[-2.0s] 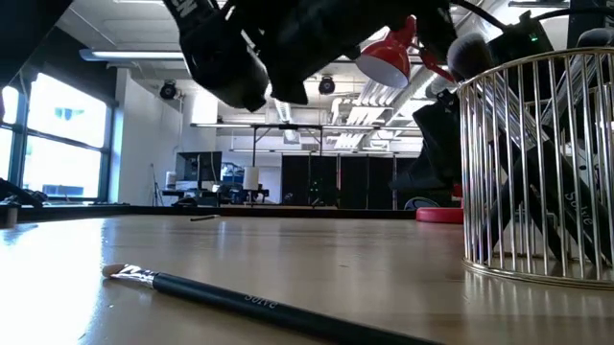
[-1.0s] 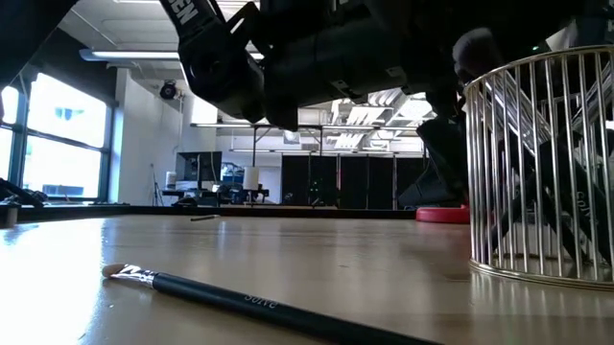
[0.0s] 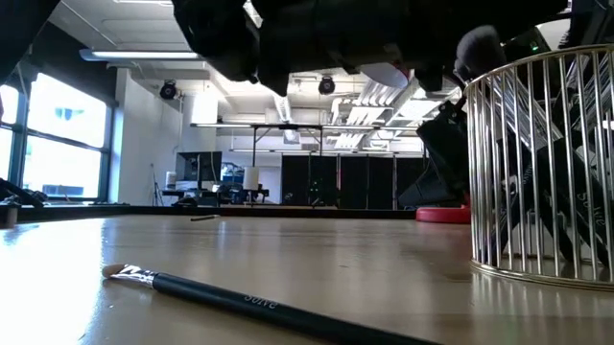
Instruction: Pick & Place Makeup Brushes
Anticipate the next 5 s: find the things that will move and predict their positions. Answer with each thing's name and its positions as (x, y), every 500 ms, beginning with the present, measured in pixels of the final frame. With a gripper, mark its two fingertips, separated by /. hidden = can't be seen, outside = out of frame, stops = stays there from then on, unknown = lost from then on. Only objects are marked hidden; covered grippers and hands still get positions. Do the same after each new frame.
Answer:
thin black makeup brush: (204, 218) (204, 218) (204, 218) (204, 218) (204, 218) (204, 218) (204, 218) (204, 216) (210, 215) (230, 188) (256, 121)
robot's left gripper: outside outside (374, 94)/(374, 94) (247, 180)/(248, 180) (225, 183)/(233, 182) (222, 197)/(229, 197) (213, 214)/(221, 214) (215, 218)/(221, 218) (236, 217)/(236, 217) (264, 190)/(264, 190) (286, 100)/(286, 100)

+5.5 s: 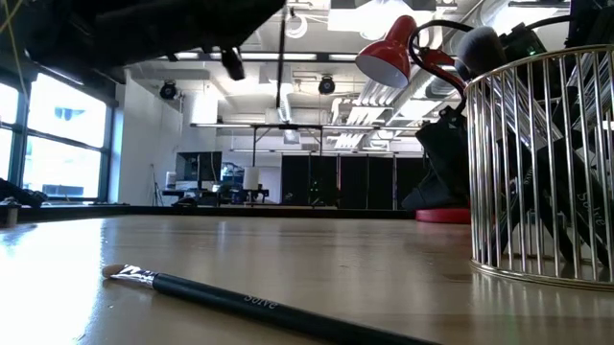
thin black makeup brush: (281, 53) hidden (525, 10) (555, 44) (564, 103) (566, 158) stops
robot's left gripper: outside outside outside outside outside outside (410, 80)/(413, 72) (290, 116)/(290, 116) (206, 171)/(206, 171) (194, 189)/(194, 189) (192, 191)/(192, 191)
robot's right gripper: (402, 207)/(403, 207) (403, 205)/(403, 205) (402, 206)/(402, 206) (401, 208)/(402, 208) (401, 208)/(402, 208) (401, 208)/(402, 208) (401, 208)/(402, 208) (399, 205)/(399, 205) (386, 189)/(386, 190) (380, 146)/(380, 146) (550, 163)/(553, 162)

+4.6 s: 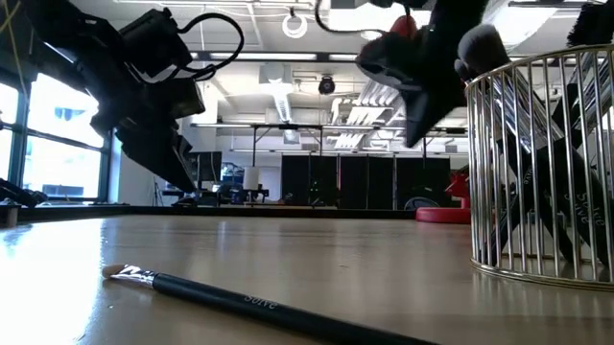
robot's left gripper: (192, 191)/(192, 191) (191, 191)/(191, 191) (203, 183)/(203, 183) (203, 183)/(203, 183) (203, 183)/(203, 183) (203, 183)/(203, 183) (201, 184)/(201, 184) (202, 184)/(202, 184) (205, 181)/(205, 181) (207, 175)/(207, 175) (206, 175)/(206, 175)
robot's right gripper: (406, 148)/(406, 148) (565, 178)/(571, 176) (584, 214)/(610, 213) (580, 240)/(599, 240) (575, 238)/(579, 238) (530, 235)/(530, 235) (479, 194)/(479, 194) (468, 176)/(468, 176) (437, 194)/(437, 194) (447, 200)/(449, 200) (462, 222)/(469, 219)

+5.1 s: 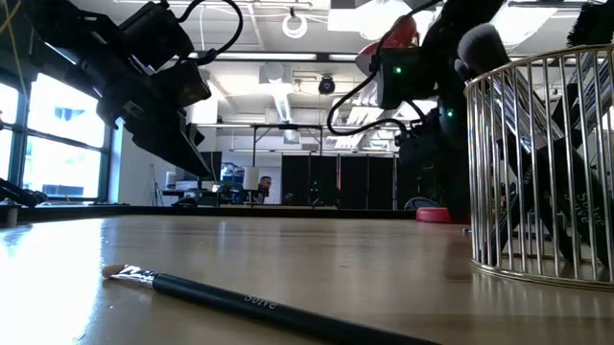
robot's right gripper: (458, 223)/(465, 220) (456, 225)/(463, 222) (468, 242)/(474, 239) (477, 244)/(478, 244) (457, 207)/(457, 207) (470, 185)/(470, 185) (472, 191)/(479, 190) (482, 219)/(492, 217) (494, 238)/(504, 234) (501, 243)/(502, 242) (494, 215)/(494, 215)

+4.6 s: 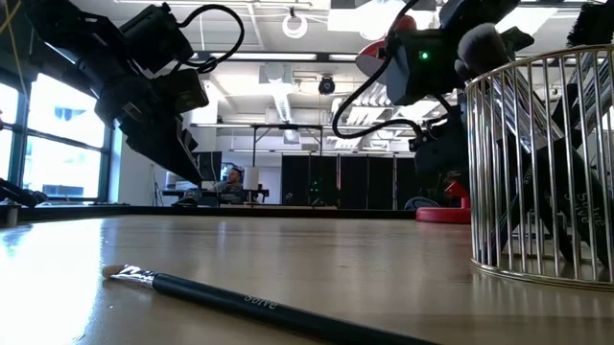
slim black makeup brush: hidden hidden hidden (477, 34) (496, 15) (504, 27) (523, 112) (537, 162) stops
robot's left gripper: (199, 182)/(199, 182) (199, 182)/(199, 182) (201, 180)/(201, 180) (210, 174)/(210, 174) (212, 166)/(212, 166) (211, 167)/(211, 167) (211, 167)/(211, 167) (211, 167)/(211, 167) (210, 167)/(210, 167) (152, 206)/(152, 206) (159, 163)/(159, 163)
robot's right gripper: (500, 243)/(501, 243) (491, 202)/(491, 202) (468, 128)/(468, 128) (457, 45)/(457, 45) outside outside (496, 14)/(496, 14) (507, 21)/(505, 31) outside/(443, 12) outside (242, 6)/(243, 6)

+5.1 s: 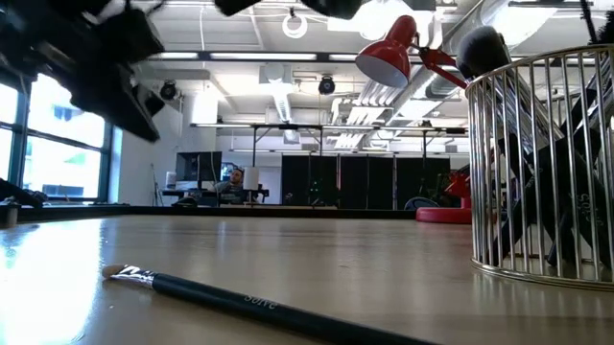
black eyeshadow brush with silver ferrule: (273, 309) (273, 309) (273, 309) (273, 309) (273, 309) (269, 311) (276, 266) (316, 155) (378, 86) (443, 58) (508, 31)
robot's left gripper: (155, 142)/(155, 142) (116, 66)/(116, 66) (116, 80)/(116, 80) (111, 86)/(110, 85) (105, 86)/(105, 86) (107, 80)/(107, 80) (107, 80)/(107, 80) (107, 81)/(107, 81) (109, 77)/(109, 77) stops
robot's right gripper: (222, 10)/(222, 10) (172, 122)/(172, 122) (170, 136)/(171, 136) (116, 206)/(154, 216) (60, 284)/(117, 286) (113, 322)/(118, 321) (157, 229)/(157, 229) (233, 90)/(233, 90) outside outside outside

